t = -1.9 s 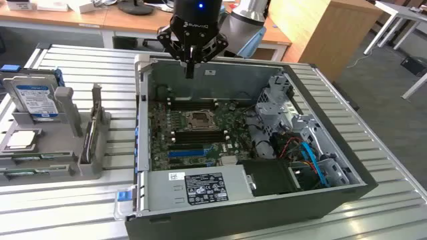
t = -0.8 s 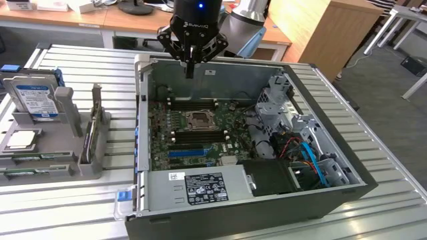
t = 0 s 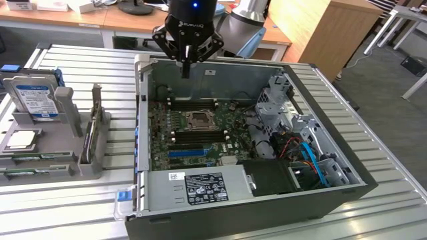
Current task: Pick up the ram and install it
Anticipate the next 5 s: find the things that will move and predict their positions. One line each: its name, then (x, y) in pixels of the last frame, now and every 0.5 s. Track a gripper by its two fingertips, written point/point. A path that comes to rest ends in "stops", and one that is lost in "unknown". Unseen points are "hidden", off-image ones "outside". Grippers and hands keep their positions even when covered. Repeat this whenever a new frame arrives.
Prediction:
black robot gripper: (183, 78)/(187, 78) (176, 77)/(180, 77) (167, 77)/(171, 77) (158, 77)/(162, 77) (148, 76)/(152, 76) (138, 76)/(142, 76) (127, 76)/(131, 76) (115, 75)/(120, 75) (103, 75)/(108, 75) (92, 75)/(97, 75) (81, 74)/(86, 74)

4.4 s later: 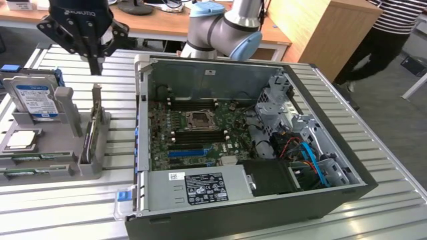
black robot gripper: (94, 75)/(99, 75) (83, 74)/(88, 74) (73, 74)/(77, 74) (62, 73)/(66, 73) (50, 73)/(55, 73) (39, 72)/(43, 72) (29, 72)/(34, 72) (21, 72)/(26, 72) (13, 71)/(17, 71) (7, 71)/(12, 71) (4, 71)/(9, 71)

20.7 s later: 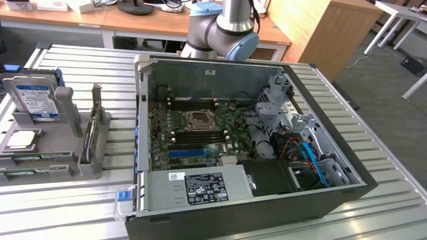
black robot gripper: outside outside outside outside (0, 93)/(2, 89) (0, 97)/(3, 92) (1, 100)/(4, 96) (3, 104)/(5, 99) (4, 107)/(7, 103) (6, 110)/(8, 105) (7, 112)/(10, 107)

